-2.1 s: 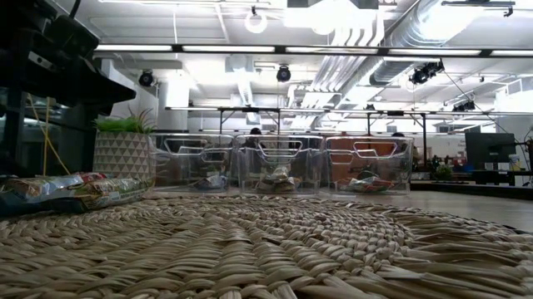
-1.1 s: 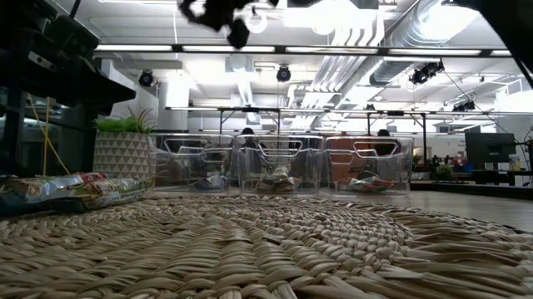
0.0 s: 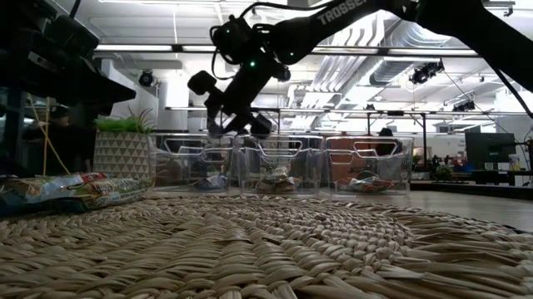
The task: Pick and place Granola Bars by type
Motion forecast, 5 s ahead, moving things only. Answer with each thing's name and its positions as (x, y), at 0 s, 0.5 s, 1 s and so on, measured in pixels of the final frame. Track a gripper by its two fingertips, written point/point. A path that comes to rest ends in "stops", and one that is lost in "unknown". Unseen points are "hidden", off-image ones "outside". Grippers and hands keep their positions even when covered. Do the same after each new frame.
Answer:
purple-blue granola bar: (215, 132) (217, 149) (211, 149) (190, 165) (177, 176) stops
robot's right gripper: (208, 125)/(217, 132) (212, 136)/(221, 142) (207, 137)/(217, 143) (198, 131)/(213, 141) (176, 92)/(190, 107) (170, 36)/(183, 54) outside outside outside outside outside

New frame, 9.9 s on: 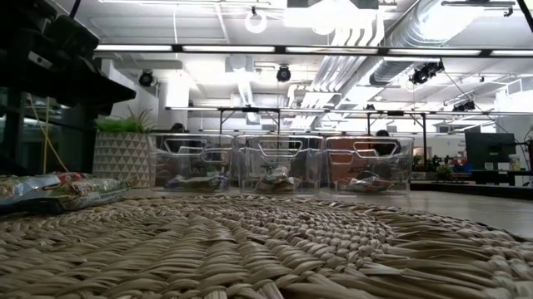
orange granola bar: hidden hidden (279, 44) (320, 81) (357, 123) (361, 148) (363, 166) (364, 173) stops
robot's right gripper: outside outside (273, 47)/(279, 47) (318, 83)/(323, 81) (359, 128)/(363, 127) (359, 161)/(364, 161) (351, 162)/(358, 162) (343, 160)/(354, 162) (339, 106)/(348, 111) (360, 40)/(362, 43) (384, 32)/(384, 32)

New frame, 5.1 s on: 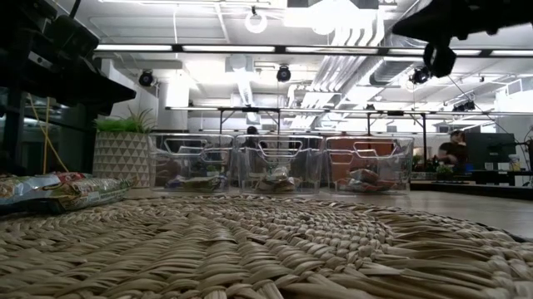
robot's left gripper: (130, 96)/(130, 96) (130, 96)/(130, 96) (130, 96)/(130, 96) (130, 96)/(130, 96) (130, 96)/(130, 96) (130, 96)/(130, 96) (130, 96)/(130, 96) (130, 96)/(130, 96) (131, 96)/(130, 96) (131, 95)/(131, 95) (135, 36)/(134, 36)
robot's right gripper: (390, 30)/(390, 30) outside outside (416, 45)/(416, 45) (419, 66)/(419, 66) (423, 99)/(423, 99) stops

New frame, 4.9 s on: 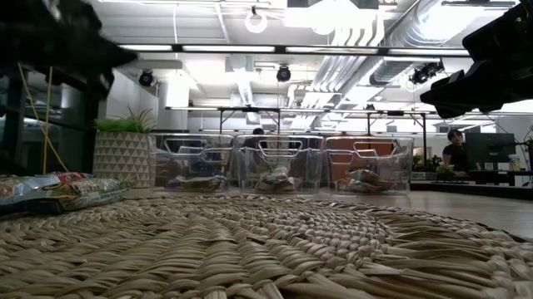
robot's left gripper: (135, 56)/(135, 56) outside outside outside outside outside outside outside outside outside outside/(7, 119)

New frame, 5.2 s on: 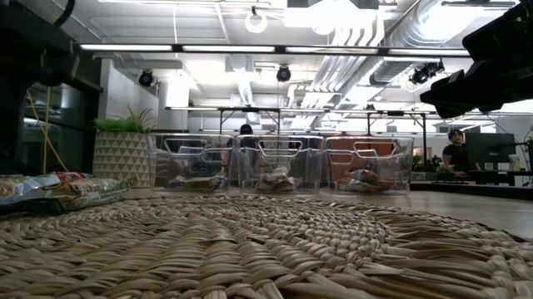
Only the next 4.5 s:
blue granola bar: hidden hidden hidden hidden hidden (29, 187) (32, 169) (43, 109) hidden hidden
robot's left gripper: outside outside outside outside outside outside outside (59, 81)/(60, 73) outside outside

